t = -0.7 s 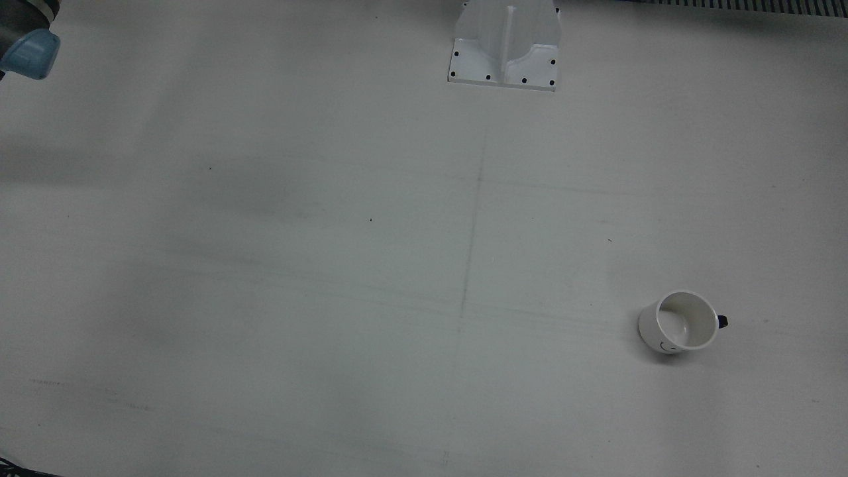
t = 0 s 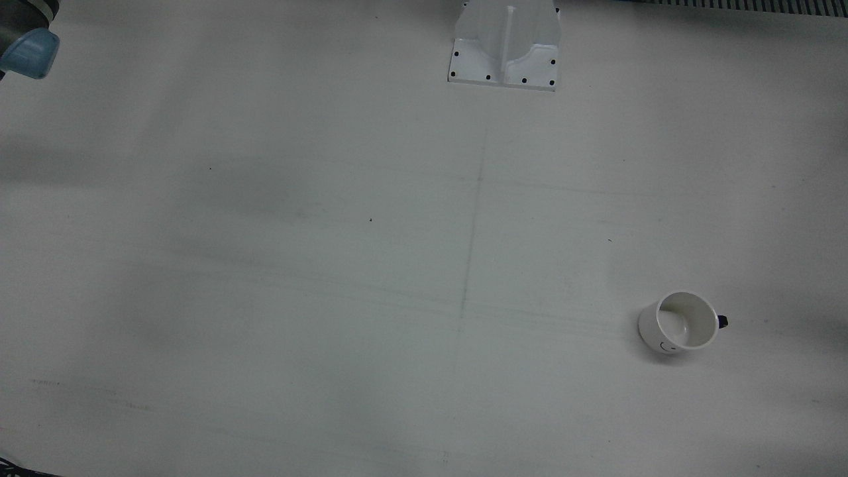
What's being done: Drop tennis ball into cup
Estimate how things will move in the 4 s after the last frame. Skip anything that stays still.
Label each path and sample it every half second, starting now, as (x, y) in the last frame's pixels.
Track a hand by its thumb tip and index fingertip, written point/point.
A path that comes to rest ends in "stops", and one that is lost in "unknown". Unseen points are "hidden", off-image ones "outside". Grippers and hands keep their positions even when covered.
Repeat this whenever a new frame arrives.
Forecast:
yellow tennis ball: hidden hidden (794, 297) (750, 290) (714, 283) (716, 280) (687, 299) (683, 313) (680, 326)
white and black robot hand: outside outside (763, 281)/(733, 296) (724, 272)/(689, 289) (692, 264)/(655, 284) (696, 258)/(666, 286) (682, 255)/(645, 357) (737, 265)/(723, 394) (783, 273)/(790, 425)

